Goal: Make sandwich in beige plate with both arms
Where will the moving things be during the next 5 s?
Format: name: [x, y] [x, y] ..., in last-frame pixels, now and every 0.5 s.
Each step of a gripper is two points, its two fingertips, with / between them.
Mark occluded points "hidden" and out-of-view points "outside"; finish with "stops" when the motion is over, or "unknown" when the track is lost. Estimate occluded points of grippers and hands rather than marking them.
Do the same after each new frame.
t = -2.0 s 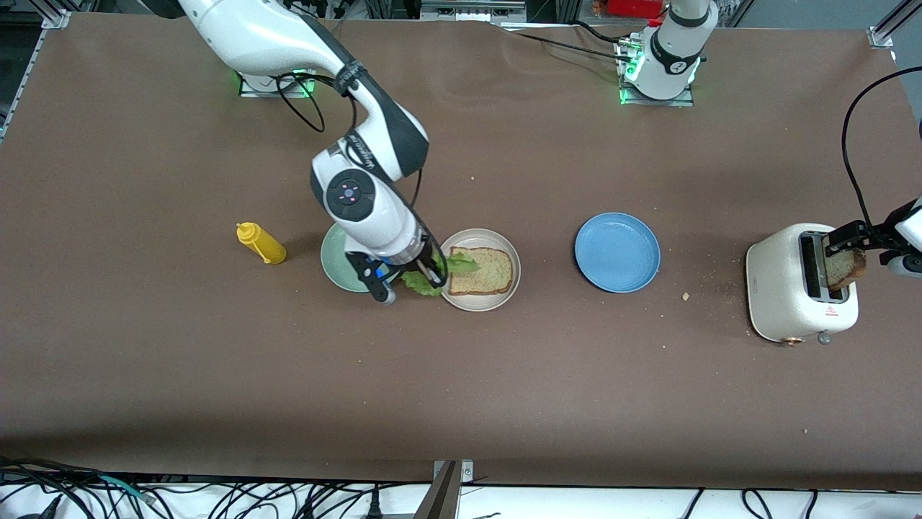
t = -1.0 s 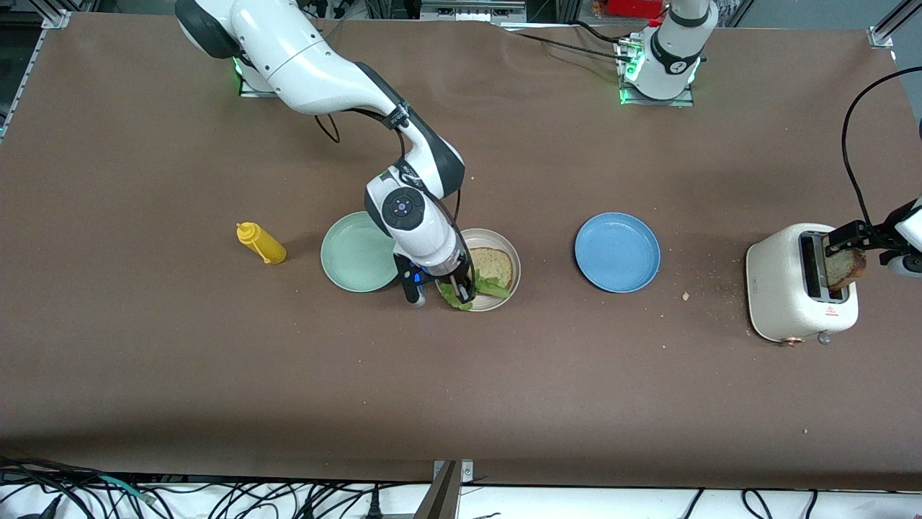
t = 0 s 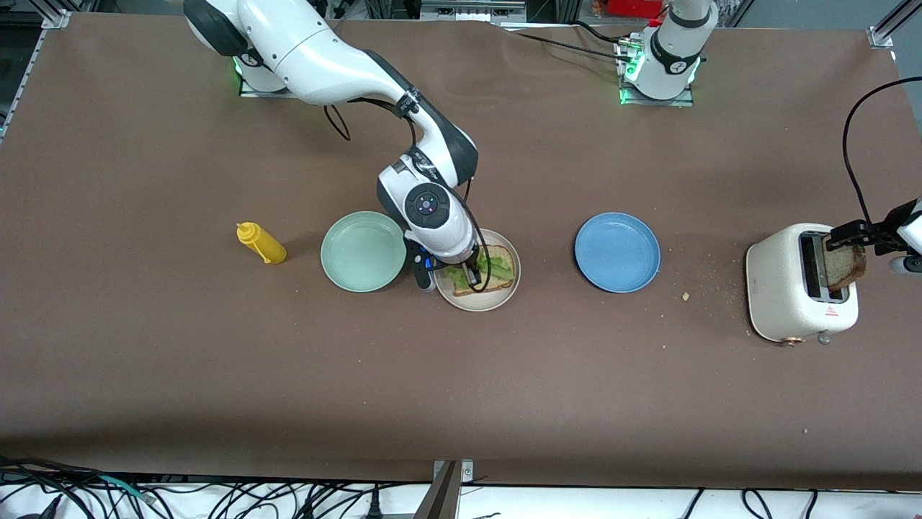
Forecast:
slice of bread: [843, 264] [839, 262] [843, 259] [845, 253] [774, 243] [703, 233] [632, 224] [570, 229] [523, 248] [476, 268] [460, 266]
robot's left gripper: [829, 246]/[875, 250] [827, 238]/[841, 239] [843, 235]/[847, 235] [857, 223]/[862, 224] [824, 212]/[829, 213] [745, 199]/[748, 200] [649, 205]/[650, 206] [592, 212]/[593, 214] [536, 231]/[538, 232] [485, 249]/[487, 250] [471, 246]/[473, 247]
robot's right gripper: [472, 265]/[474, 270] [471, 262]/[477, 278] [441, 235]/[459, 273] [334, 206]/[367, 241] [182, 199]/[226, 227] [45, 223]/[104, 235] [23, 245]/[80, 254] [20, 246]/[73, 258] [21, 247]/[75, 258] [35, 252]/[87, 263] [32, 251]/[84, 263]

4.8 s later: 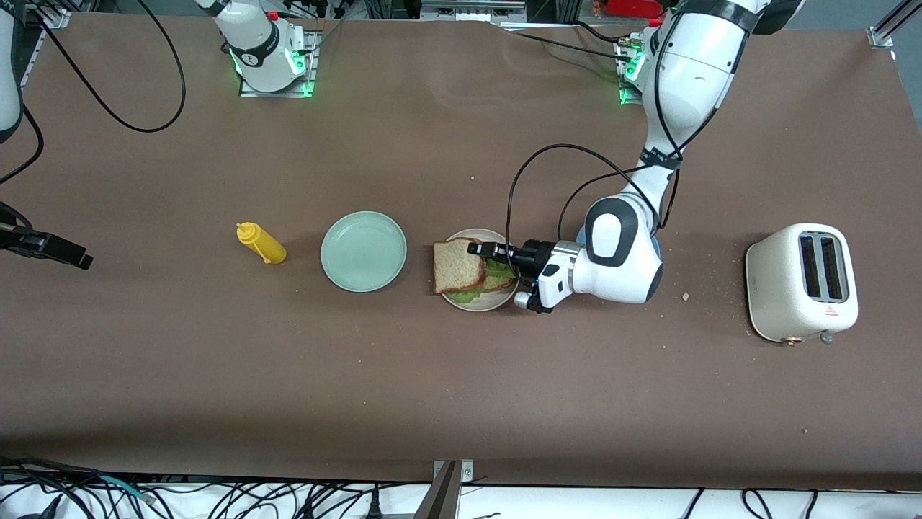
robot's left gripper: [469, 247]/[471, 248] [474, 245]/[476, 246] [480, 244]/[492, 248] [502, 251]/[529, 254] [582, 269]/[617, 273] [660, 277]/[702, 280] [703, 275]/[751, 278] [729, 247]/[780, 249] [738, 217]/[789, 219] [756, 199]/[810, 201] [791, 183]/[851, 184]
robot's right gripper: [35, 252]/[87, 263] [23, 249]/[75, 261] [12, 247]/[67, 260] [15, 248]/[70, 261] [15, 247]/[70, 261] [15, 247]/[70, 261] [16, 247]/[71, 261] [32, 235]/[86, 248] stops

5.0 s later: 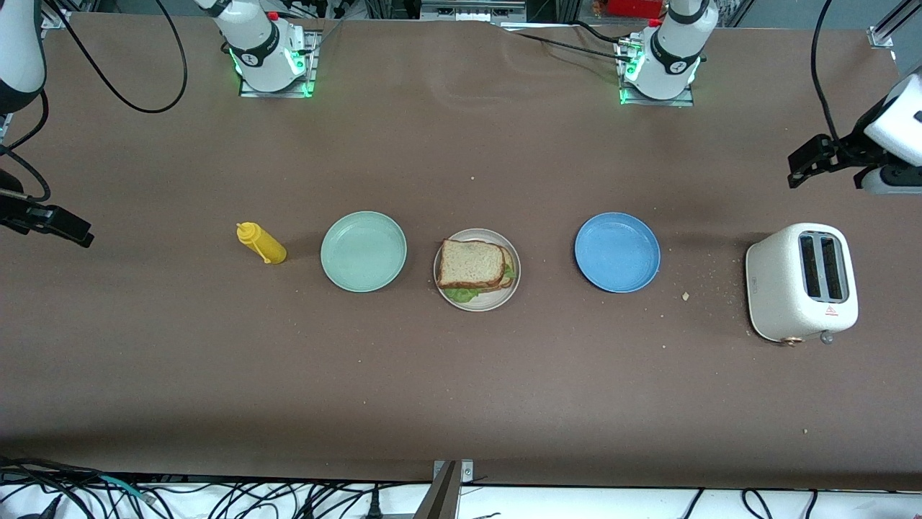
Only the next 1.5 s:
robot's left gripper: [792, 182]/[853, 183] [810, 153]/[875, 153] [788, 160]/[848, 162] [786, 169]/[846, 172]

